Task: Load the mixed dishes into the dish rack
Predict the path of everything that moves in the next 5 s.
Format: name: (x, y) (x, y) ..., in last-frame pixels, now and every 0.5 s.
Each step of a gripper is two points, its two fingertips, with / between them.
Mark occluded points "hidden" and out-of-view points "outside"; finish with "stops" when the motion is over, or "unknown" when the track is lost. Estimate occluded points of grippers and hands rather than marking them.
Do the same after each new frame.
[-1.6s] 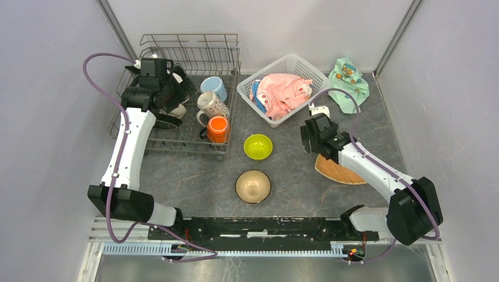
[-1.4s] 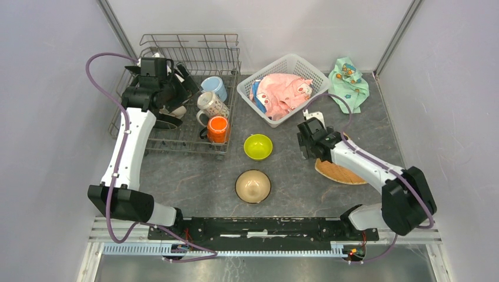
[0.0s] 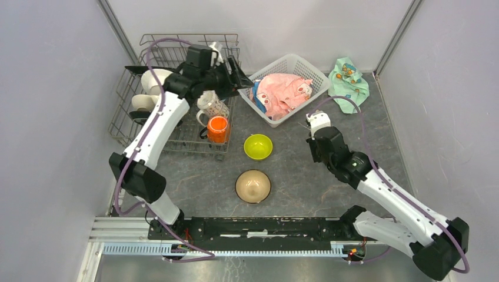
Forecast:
orange fan-shaped plate with cream underside: hidden (309, 120) (300, 119) (297, 118) (295, 110) (267, 87) (209, 88) (155, 111) (132, 123) (133, 125) (138, 125)
left gripper: (253, 85)/(235, 60) (285, 95)/(266, 66) (297, 98)/(281, 69) (290, 101)/(279, 80) (276, 98)/(273, 92) (242, 81)/(245, 75) (198, 84)/(201, 77) (146, 107)/(148, 101) (121, 117)/(122, 111) (115, 118)/(117, 113) (115, 116)/(118, 112)
right gripper: (310, 141)/(316, 139) (305, 138)/(311, 136) (299, 136)/(305, 134) (293, 137)/(300, 134) (292, 144)/(299, 141) (298, 157)/(305, 155) (300, 162)/(307, 160) (301, 165)/(308, 162) (304, 167)/(311, 165) (308, 167)/(315, 166) (311, 167)/(317, 165)

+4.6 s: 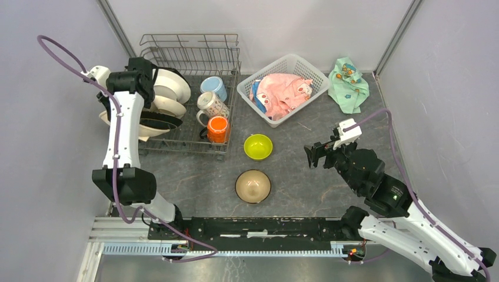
orange fan-shaped plate with cream underside: (134, 125) (139, 125) (151, 124) (152, 124) (155, 124) stops
left gripper: (114, 118)/(116, 113) (116, 116)/(119, 111) (123, 111)/(127, 108) (123, 110)/(128, 106) (123, 108)/(130, 104) (132, 108)/(142, 102) (165, 115)/(175, 107) (182, 123)/(191, 116) (180, 127)/(190, 119) (186, 118)/(196, 109) (208, 119)/(217, 112)
right gripper: (310, 167)/(316, 166) (311, 166)/(318, 165) (313, 164)/(319, 164) (313, 164)/(320, 164) (310, 162)/(316, 162) (303, 155)/(310, 155) (297, 148)/(303, 147) (299, 147)/(305, 146) (302, 149)/(309, 148) (298, 151)/(305, 150) (301, 154)/(307, 153)

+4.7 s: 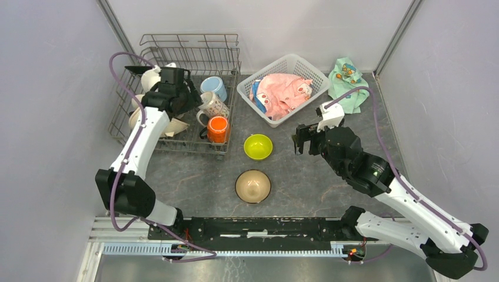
lime green bowl: (258, 146) (258, 146) (258, 146) (261, 144) (267, 140) (263, 121) (242, 79) (228, 51) (229, 48) (222, 41) (217, 36)
left gripper: (193, 110)/(202, 102) (223, 128)/(231, 122) (253, 146)/(260, 141) (270, 150)/(276, 147) (273, 142)/(279, 138) (265, 117)/(270, 113) (238, 75)/(242, 71) (220, 47)/(224, 42) (220, 43)/(224, 38) (212, 37)/(216, 32) (206, 33)/(209, 28)
right gripper: (296, 153)/(302, 153) (306, 154)/(312, 154) (317, 155)/(323, 155) (322, 156)/(328, 156) (321, 156)/(328, 156) (319, 155)/(325, 156) (318, 155)/(324, 155) (312, 151)/(318, 151) (295, 142)/(301, 141) (288, 128)/(287, 117) (285, 117)/(277, 95)

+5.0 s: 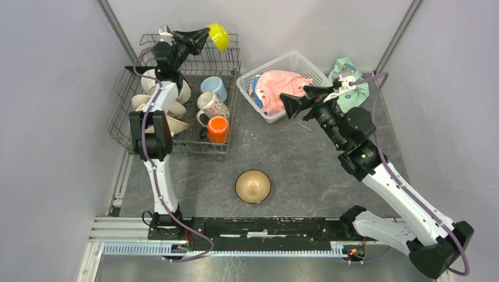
lime green bowl: (218, 37) (220, 46) (222, 53) (223, 51) (223, 50) (219, 50) (213, 53) (210, 53) (212, 51) (216, 51) (221, 54)
left gripper: (207, 34)/(210, 29) (210, 43)/(213, 37) (212, 50)/(215, 44) (214, 48)/(217, 43) (214, 46)/(217, 41) (209, 47)/(212, 41) (201, 50)/(204, 44) (198, 51)/(202, 45) (199, 49)/(203, 43) (205, 49)/(209, 43) (214, 50)/(217, 45)
right gripper: (288, 118)/(280, 95) (293, 121)/(287, 99) (296, 124)/(293, 102) (296, 124)/(293, 102) (287, 118)/(283, 98) (265, 97)/(258, 80) (245, 69)/(235, 55) (234, 61)/(223, 49) (231, 69)/(220, 58) (245, 77)/(235, 65) (268, 84)/(259, 70)

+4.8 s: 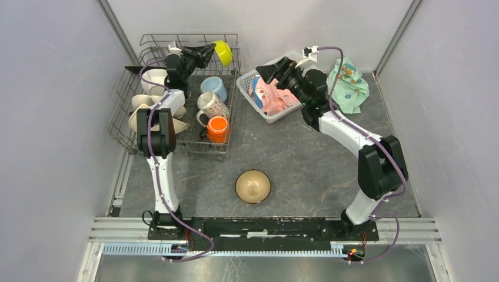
lime green bowl: (222, 53) (220, 57) (218, 61) (217, 59) (210, 65) (209, 67) (209, 67) (209, 67) hidden hidden hidden
left gripper: (213, 49)/(216, 44) (215, 52)/(218, 47) (217, 56)/(220, 49) (214, 53)/(217, 46) (210, 61)/(214, 55) (209, 66)/(216, 62) (209, 69)/(216, 66) (210, 73)/(216, 70) (209, 75)/(216, 72) (208, 76)/(216, 73) (207, 72)/(214, 70)
right gripper: (266, 83)/(257, 69) (273, 87)/(265, 72) (281, 92)/(273, 76) (282, 95)/(274, 79) (284, 99)/(276, 84) (286, 105)/(279, 90) (288, 109)/(281, 96) (290, 113)/(284, 102) (292, 117)/(287, 105) (294, 119)/(290, 108) (295, 121)/(291, 109)

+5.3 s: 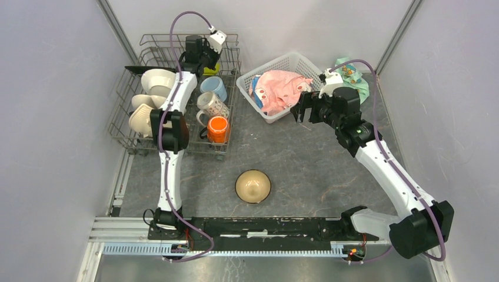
left gripper: (207, 69)/(214, 67) (204, 70)/(212, 67) (200, 75)/(209, 70) (205, 75)/(215, 68) (212, 73)/(223, 66) (209, 71)/(218, 58) (206, 68)/(212, 51) (207, 72)/(212, 54) stops
right gripper: (296, 122)/(292, 110) (295, 122)/(291, 110) (294, 122)/(289, 111) (294, 124)/(289, 112) (293, 126)/(288, 114) (294, 119)/(289, 107) (294, 113)/(289, 99) (296, 113)/(292, 99) (297, 114)/(294, 100) (299, 115)/(296, 101) (301, 116)/(299, 101)

